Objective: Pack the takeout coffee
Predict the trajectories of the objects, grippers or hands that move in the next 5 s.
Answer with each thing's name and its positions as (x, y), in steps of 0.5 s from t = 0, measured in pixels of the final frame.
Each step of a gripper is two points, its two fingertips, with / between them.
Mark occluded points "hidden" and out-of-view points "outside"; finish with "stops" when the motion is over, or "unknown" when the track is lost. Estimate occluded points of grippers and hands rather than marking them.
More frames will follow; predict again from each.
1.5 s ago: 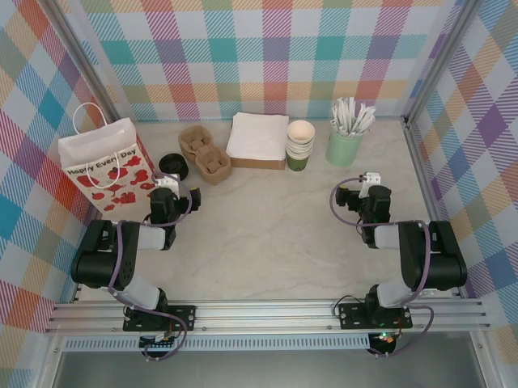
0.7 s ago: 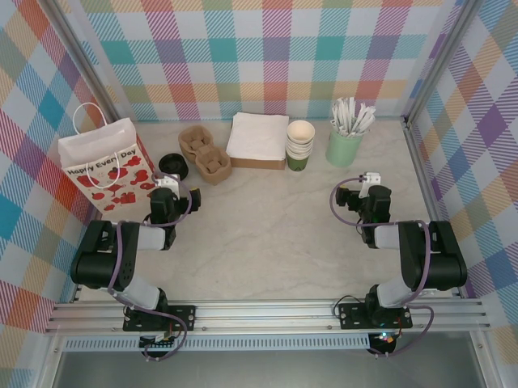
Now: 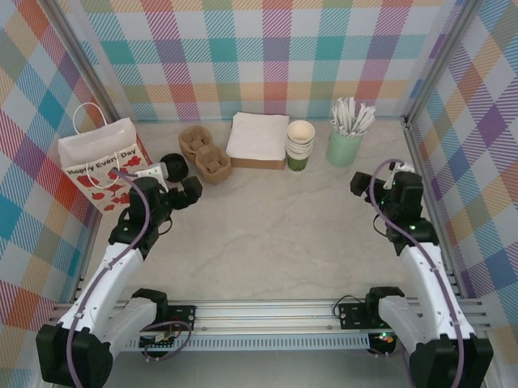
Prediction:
green paper cup: (299, 139) (299, 139) (299, 139) (299, 139) (299, 139) (299, 139) (300, 138) (301, 133) (307, 120) (289, 175) (278, 205)
robot's left gripper: (170, 189)/(196, 181) (199, 210)/(220, 197) (197, 213)/(219, 200) (194, 215)/(216, 200) (193, 215)/(215, 200) (191, 217)/(214, 203) (190, 219)/(214, 204) (188, 218)/(212, 203) (183, 215)/(207, 199) (179, 216)/(203, 199) (178, 217)/(201, 199)
robot's right gripper: (359, 176)/(387, 186) (346, 163)/(362, 183) (317, 137)/(332, 153) (307, 130)/(320, 143) (307, 132)/(315, 139) (310, 135)/(312, 137) (311, 136)/(311, 136) (314, 131)/(314, 131) (323, 121)/(323, 121) (310, 171)/(310, 171) (291, 201)/(291, 201)

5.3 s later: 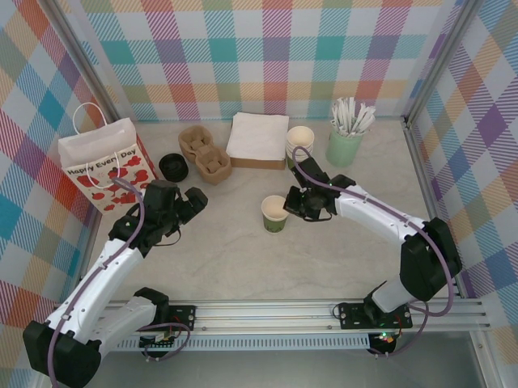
robot's left gripper: (179, 217)/(201, 199) (177, 211)/(200, 192) (168, 178)/(189, 172) (176, 162)/(192, 163) (176, 162)/(188, 162) (178, 165)/(188, 165) (181, 165)/(185, 165) (180, 166)/(186, 166) (181, 166)/(185, 167) (180, 166)/(183, 166) (178, 160)/(180, 160)
robot's right gripper: (290, 209)/(290, 209) (289, 204)/(303, 210) (296, 199)/(317, 203) (297, 202)/(327, 206) (298, 204)/(328, 207) stops

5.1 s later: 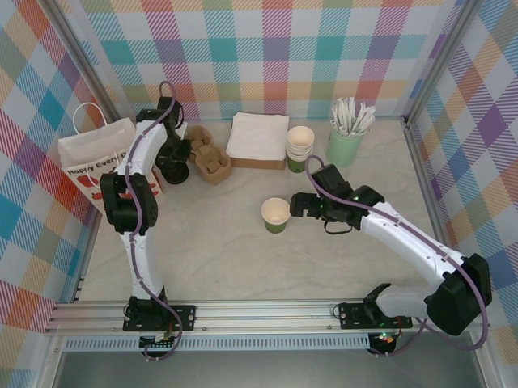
black plastic lid: (168, 158) (192, 150) (232, 166) (261, 178) (265, 179) (268, 181) (278, 182) (269, 187) (260, 191) stops
robot's left gripper: (180, 160)/(181, 160) (207, 145)/(208, 145) (261, 168)/(261, 168) (271, 169)/(271, 168) (276, 170)/(276, 170) (276, 172)/(277, 171) (255, 179)/(269, 171) (236, 185)/(249, 167) (248, 184)/(255, 167) (256, 178)/(258, 173) (260, 181)/(262, 179)
robot's right gripper: (296, 207)/(326, 209) (285, 201)/(309, 196) (263, 202)/(278, 190) (256, 196)/(269, 187) (259, 186)/(267, 180) (266, 184)/(270, 181) (277, 188)/(282, 186) (273, 192)/(278, 187) (265, 191)/(269, 186) (262, 192)/(266, 187) (277, 206)/(295, 182)

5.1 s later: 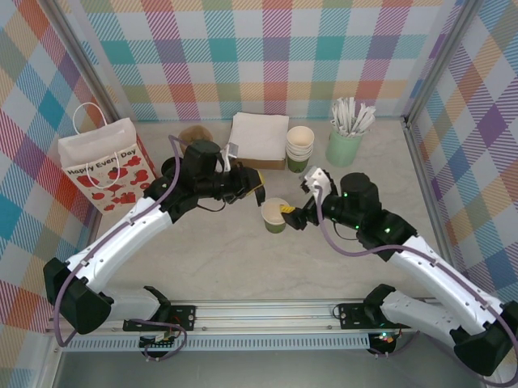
black plastic lid: (259, 192) (261, 195) (263, 196) (263, 196) (263, 196) (264, 197) (265, 198) (269, 200) (273, 203) stops
robot's left gripper: (261, 183)/(263, 181) (266, 188)/(268, 187) (268, 189)/(270, 188) (269, 188)/(271, 188) (269, 189)/(271, 189) (269, 190)/(271, 189) (270, 190)/(272, 189) (270, 189)/(272, 189) (266, 191)/(276, 187) (223, 205)/(242, 201) (191, 229)/(214, 224)
robot's right gripper: (281, 207)/(301, 181) (278, 211)/(288, 181) (264, 203)/(270, 173) (263, 201)/(267, 177) (263, 203)/(267, 179) (263, 205)/(267, 182) (263, 207)/(267, 184) (263, 206)/(267, 185) (268, 211)/(274, 192) (278, 206)/(291, 193) (274, 211)/(291, 199)

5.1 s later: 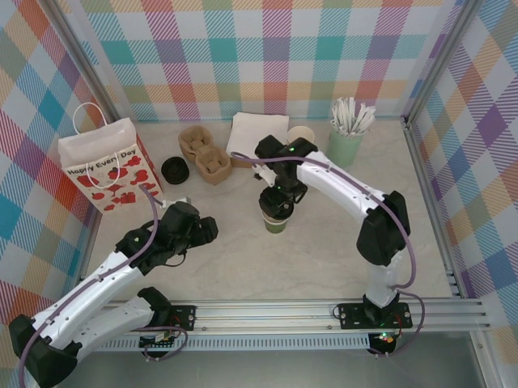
black plastic lid: (274, 201) (278, 209) (277, 209) (276, 211) stops
robot's left gripper: (188, 232)/(211, 226) (183, 235)/(207, 227) (182, 235)/(207, 227) (182, 236)/(207, 228) (182, 236)/(207, 228) (182, 236)/(207, 228) (196, 231)/(221, 223) (242, 218)/(262, 210) (251, 219)/(269, 210) stops
robot's right gripper: (271, 211)/(287, 198) (271, 214)/(286, 200) (268, 215)/(284, 201) (268, 217)/(284, 202) (269, 217)/(286, 201) (267, 220)/(287, 200) (267, 213)/(290, 194) (284, 203)/(307, 197) (280, 203)/(298, 200) (281, 204)/(296, 202) (282, 205)/(295, 203)

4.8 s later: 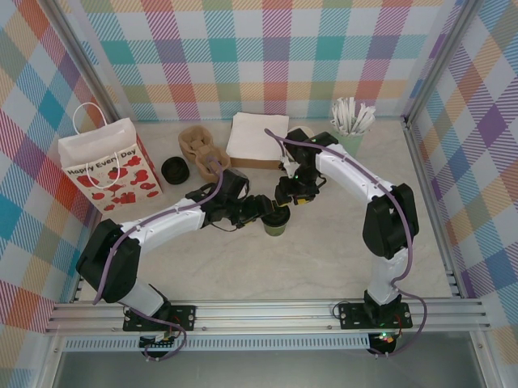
green paper cup: (275, 219) (275, 219) (275, 219) (276, 219) (276, 220) (277, 220) (276, 219) (276, 219) (274, 220) (267, 225) (265, 226)
black plastic lid: (275, 214) (275, 214) (275, 214) (276, 215) (276, 215) (277, 215) (276, 214) (276, 214) (274, 215) (267, 220) (265, 221)
robot's left gripper: (256, 219)/(271, 211) (255, 218)/(273, 209) (256, 222)/(273, 213) (256, 225)/(272, 218) (256, 226)/(272, 219) (257, 226)/(272, 219) (256, 220)/(273, 213) (245, 216)/(265, 209) (232, 223)/(253, 216) (240, 225)/(260, 217) (243, 229)/(261, 221)
robot's right gripper: (282, 205)/(295, 203) (282, 205)/(295, 203) (282, 205)/(295, 204) (283, 206)/(295, 205) (284, 209)/(294, 208) (284, 210)/(293, 209) (281, 203)/(293, 202) (276, 204)/(292, 204) (274, 215)/(289, 216) (269, 222)/(283, 224) (272, 211)/(286, 212)

